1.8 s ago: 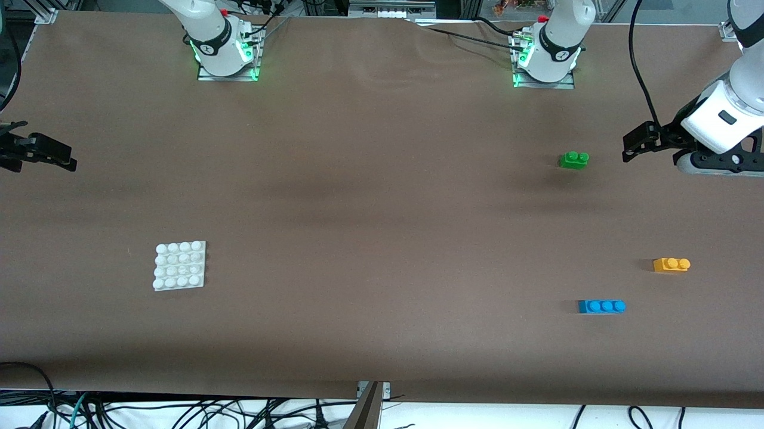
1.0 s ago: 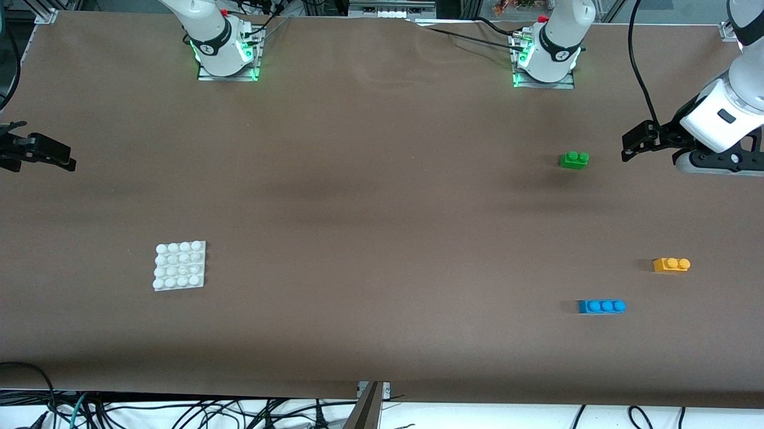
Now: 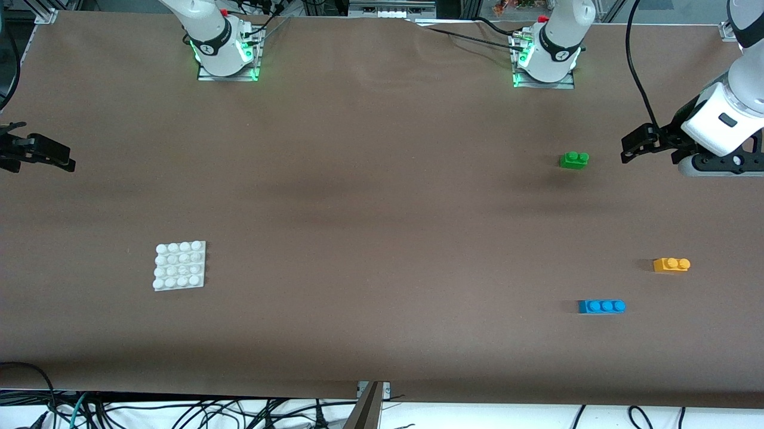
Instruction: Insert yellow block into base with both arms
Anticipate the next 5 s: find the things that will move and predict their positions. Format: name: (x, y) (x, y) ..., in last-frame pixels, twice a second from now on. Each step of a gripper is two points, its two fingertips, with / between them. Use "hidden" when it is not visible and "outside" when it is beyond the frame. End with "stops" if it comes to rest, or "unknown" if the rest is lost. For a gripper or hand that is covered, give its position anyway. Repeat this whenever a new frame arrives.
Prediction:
robot's right gripper: (21, 167)/(71, 167) (20, 167)/(71, 167) (20, 167)/(71, 167) (21, 168)/(71, 167) (38, 186)/(86, 186) (85, 230)/(126, 228) (121, 262)/(158, 260) (141, 271)/(175, 269) (150, 270)/(183, 269) (156, 270)/(188, 269) (158, 270)/(190, 269)

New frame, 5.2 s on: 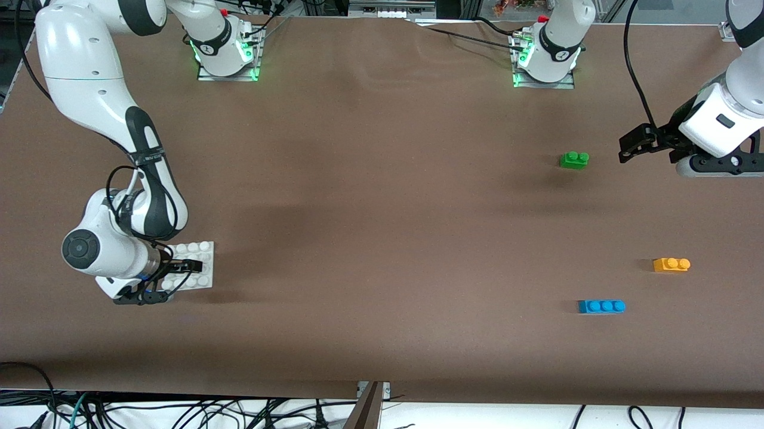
white studded base plate: (189, 266) (224, 266) (265, 262) (311, 250) (352, 238) (374, 232) (395, 228) stops
robot's left gripper: (622, 158)/(669, 158) (622, 158)/(669, 158) (623, 158)/(669, 158) (623, 158)/(670, 158) (623, 158)/(670, 158) (623, 158)/(670, 158) (623, 158)/(670, 158) (623, 158)/(670, 158) (623, 158)/(670, 158) (627, 159)/(673, 158) (635, 167)/(680, 164)
robot's right gripper: (166, 271)/(197, 270) (204, 275)/(235, 271) (251, 270)/(282, 268) (295, 256)/(326, 257) (341, 242)/(371, 244) (368, 236)/(398, 238) (383, 233)/(413, 233) (385, 234)/(415, 235) (369, 242)/(402, 243) (295, 266)/(334, 264) (188, 267)/(231, 264)

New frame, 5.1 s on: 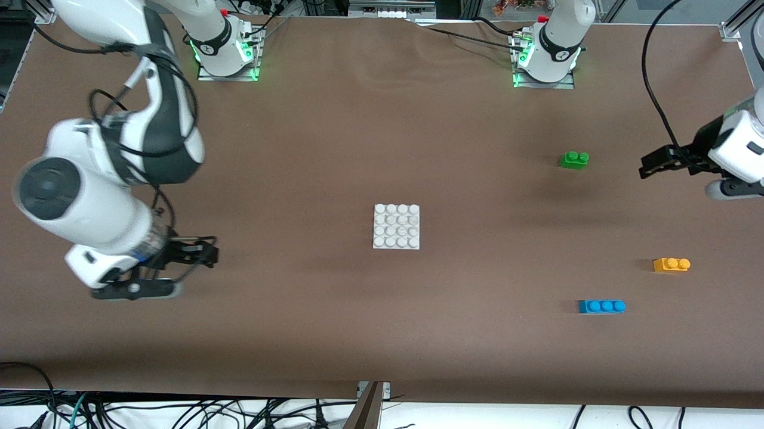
robot's left gripper: (642, 173)/(687, 169) (657, 211)/(697, 207) (668, 252)/(706, 250) (672, 269)/(709, 270) (663, 269)/(698, 271) (655, 266)/(688, 268) (658, 268)/(682, 270) (665, 272)/(689, 274) (670, 264)/(695, 267) (627, 250)/(654, 254) (522, 238)/(550, 239)
robot's right gripper: (165, 265)/(210, 263) (38, 227)/(86, 233) outside/(48, 181) (10, 177)/(62, 177) (13, 175)/(66, 175) stops

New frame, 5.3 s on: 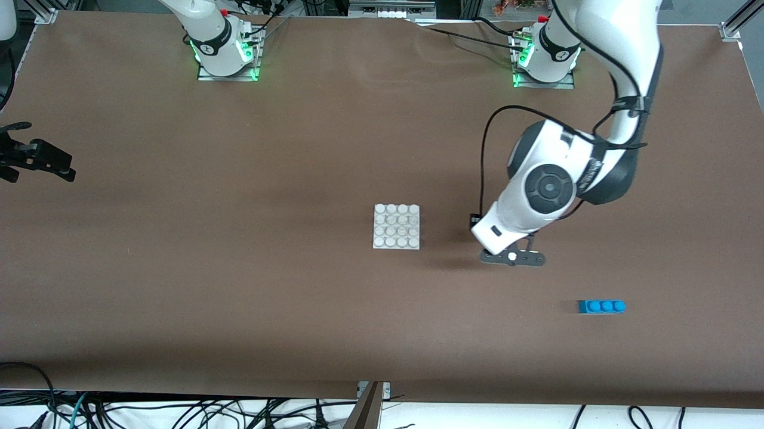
robot's left gripper: (479, 229)/(505, 231) (417, 223)/(441, 226) (388, 216)/(411, 219) (383, 215)/(405, 218) (385, 217)/(407, 220) (386, 218)/(408, 221) (385, 219)/(407, 221) (379, 217)/(410, 220) (392, 208)/(428, 209) (482, 207)/(525, 201) (575, 202)/(622, 200)

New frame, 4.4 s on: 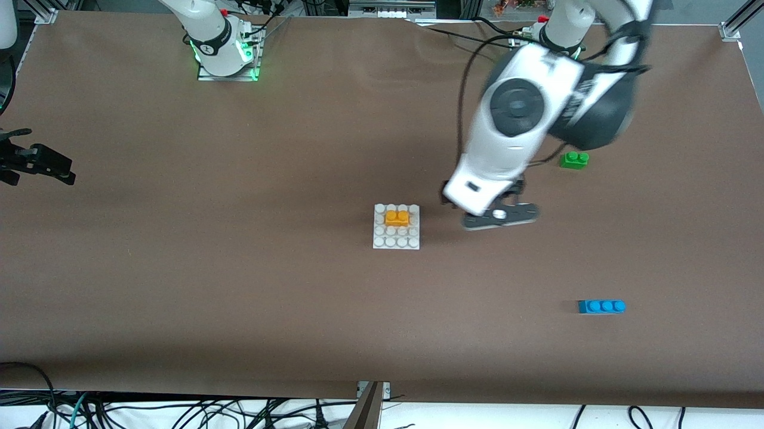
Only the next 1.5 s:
robot's left gripper: (458, 204)/(500, 198) (561, 205)/(608, 201) (605, 184)/(650, 183) (608, 167)/(654, 169)

